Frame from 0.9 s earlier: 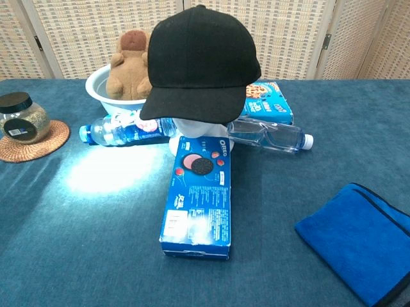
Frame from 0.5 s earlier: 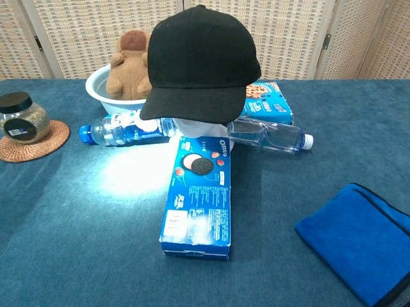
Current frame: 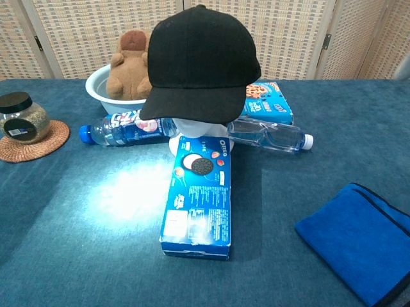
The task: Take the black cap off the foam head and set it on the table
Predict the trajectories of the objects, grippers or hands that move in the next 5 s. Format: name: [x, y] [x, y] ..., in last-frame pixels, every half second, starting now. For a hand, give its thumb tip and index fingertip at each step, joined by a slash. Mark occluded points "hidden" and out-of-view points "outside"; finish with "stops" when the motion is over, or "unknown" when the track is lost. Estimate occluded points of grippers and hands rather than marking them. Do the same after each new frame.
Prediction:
black baseball cap: [201, 66] [201, 66] [201, 66] [201, 66] [197, 59] [199, 52] [196, 43] [195, 25] [194, 8] [219, 5] [298, 15]
five-fingered robot hand: outside [311, 127]/[274, 79] [257, 130]/[222, 86] [231, 130]/[199, 90] [209, 115]/[185, 89] [208, 91]/[192, 79] [199, 47]/[192, 33] [210, 2]/[202, 0] outside outside outside

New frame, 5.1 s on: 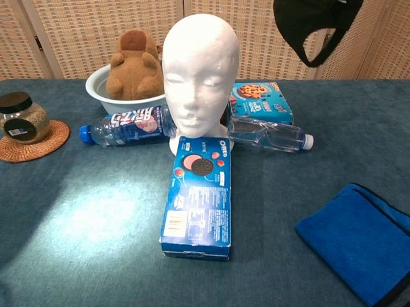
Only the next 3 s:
black baseball cap: [316, 18] [333, 52] [331, 79] [335, 99] [350, 109] [360, 125] [362, 138]
five-fingered robot hand: outside [382, 12]/[375, 3] [378, 43]/[372, 35] [386, 100]/[376, 83] [389, 86]/[397, 56] [392, 62]/[409, 26] outside

